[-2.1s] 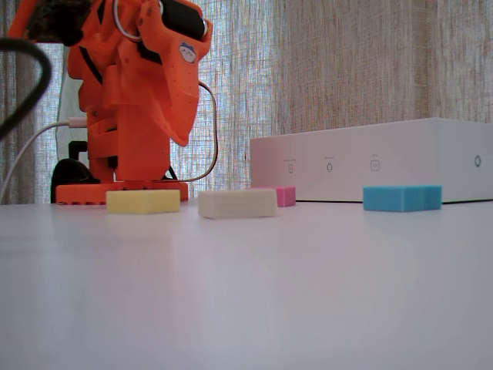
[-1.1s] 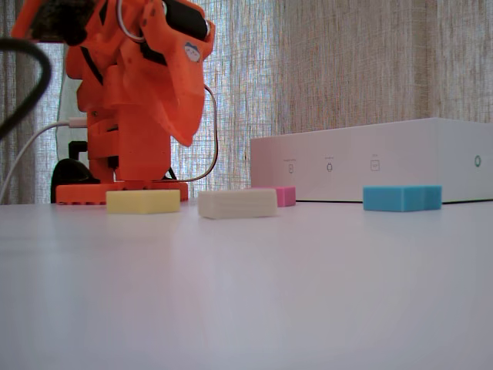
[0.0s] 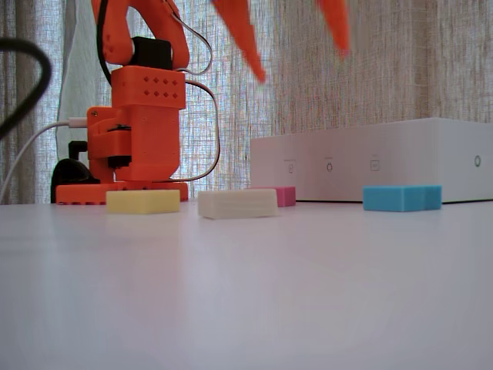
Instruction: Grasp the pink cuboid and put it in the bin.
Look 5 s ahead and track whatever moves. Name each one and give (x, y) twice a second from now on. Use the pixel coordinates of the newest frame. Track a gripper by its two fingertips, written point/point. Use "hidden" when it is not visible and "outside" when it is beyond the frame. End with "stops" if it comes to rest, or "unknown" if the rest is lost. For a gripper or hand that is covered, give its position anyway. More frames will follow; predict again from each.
pink cuboid: (272, 197) (272, 197) (272, 197) (266, 197) (255, 197) (253, 197) hidden (380, 76) hidden hidden hidden
orange robot gripper: (263, 82)/(344, 56) (231, 154)/(314, 142) (224, 185)/(312, 177) (230, 198)/(304, 198) (233, 200)/(279, 203) (234, 200)/(276, 203) outside (367, 94)/(410, 61) (381, 96)/(452, 35) outside outside

